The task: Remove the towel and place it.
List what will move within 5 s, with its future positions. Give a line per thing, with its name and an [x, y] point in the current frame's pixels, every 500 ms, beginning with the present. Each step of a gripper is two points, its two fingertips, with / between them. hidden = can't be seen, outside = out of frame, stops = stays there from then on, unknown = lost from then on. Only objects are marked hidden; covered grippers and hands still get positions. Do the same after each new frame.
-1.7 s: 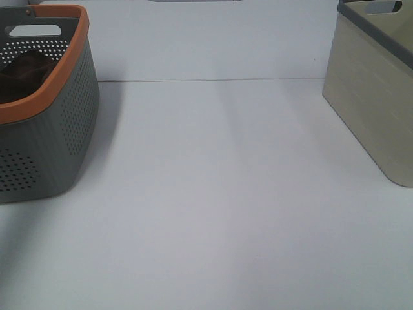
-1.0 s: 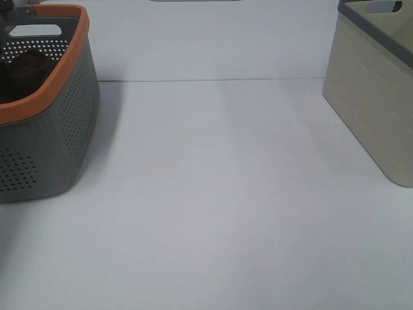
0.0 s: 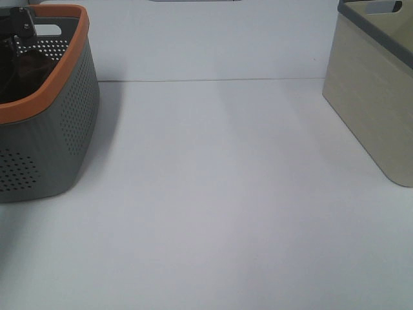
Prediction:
brown towel: [23, 78] [23, 76] [23, 71] [23, 66] [23, 55] [23, 43] [60, 40] [171, 51] [217, 74] [251, 75] [239, 78]
right gripper: outside outside outside outside outside outside outside [339, 27]/[341, 10] [316, 7]/[326, 2] [273, 5]/[288, 0] [210, 29]/[233, 19]

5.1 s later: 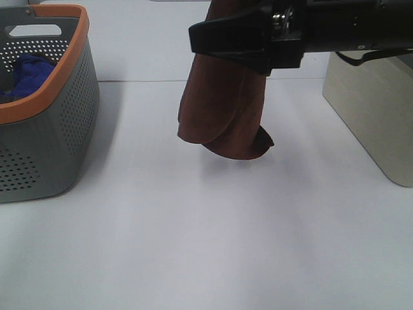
brown towel: [229, 79] [236, 79] [239, 78] [235, 81] [217, 90] [217, 88] [215, 53] [211, 68] [221, 112] [226, 129] [225, 144]
left gripper: outside outside outside outside outside outside outside [163, 59]/[167, 57] [149, 118]/[154, 116] [142, 156]/[147, 154] [144, 162]/[149, 160]
right gripper: [190, 39]/[216, 27] [171, 108]/[202, 80] [180, 124]/[209, 99] [206, 122]/[226, 104] [259, 94]/[265, 86] [270, 59]/[271, 54] [257, 13]/[260, 11] [263, 82]/[267, 81] [290, 133]/[295, 131] [294, 156]/[301, 155] [290, 169]/[308, 161]

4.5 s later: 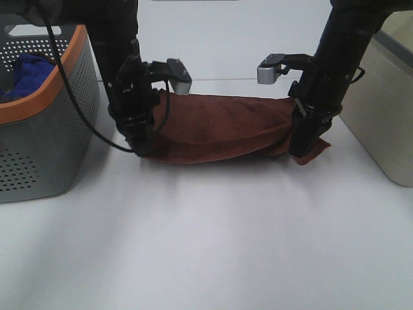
brown towel: [226, 128] [225, 143] [224, 158] stops
left gripper: [142, 156]/[147, 154] [144, 162]/[149, 160] [145, 168]/[150, 166] [154, 158]/[160, 155] [173, 127]/[180, 123] outside outside outside outside outside outside
right gripper: [294, 156]/[300, 155] [291, 168]/[307, 160] [287, 180]/[315, 166] [286, 166]/[319, 154] [286, 121]/[328, 115] outside outside outside outside outside outside

